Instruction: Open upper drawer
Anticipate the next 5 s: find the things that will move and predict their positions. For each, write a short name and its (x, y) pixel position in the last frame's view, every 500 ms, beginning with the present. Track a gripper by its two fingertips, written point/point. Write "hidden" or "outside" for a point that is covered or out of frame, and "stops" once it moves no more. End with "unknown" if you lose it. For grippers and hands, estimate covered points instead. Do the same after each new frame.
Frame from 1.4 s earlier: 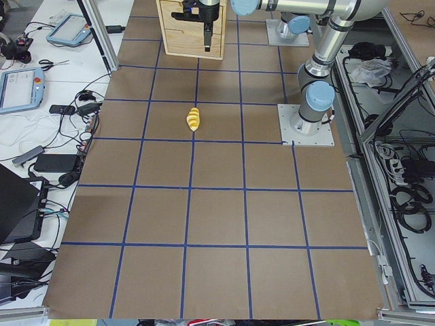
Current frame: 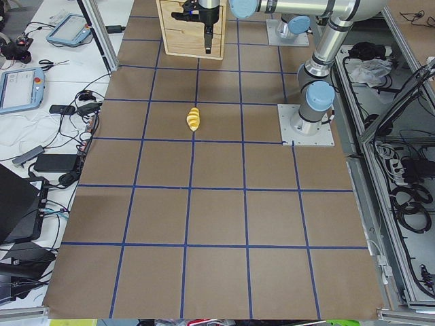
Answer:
black gripper: (208, 54)/(208, 49) (203, 52)/(204, 47) (199, 46)/(200, 42) (195, 39)/(195, 34) (194, 37)/(195, 33) (195, 37)/(196, 33) (195, 37)/(196, 33) (195, 39)/(195, 35) (194, 41)/(194, 38) (193, 44)/(193, 41) (192, 48)/(192, 45)

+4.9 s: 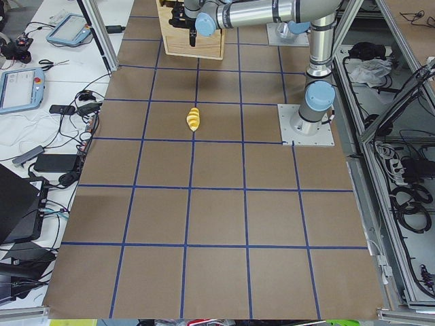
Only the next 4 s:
wooden drawer with black handle: (192, 13) (191, 19) (189, 24) (188, 27) stops
black gripper: (192, 46)/(192, 43) (191, 52)/(191, 49) (190, 57)/(190, 54) (189, 60)/(189, 57) (194, 58)/(194, 55) (199, 56)/(199, 53) (203, 54)/(203, 51) (205, 52)/(205, 49) (207, 50)/(207, 46)

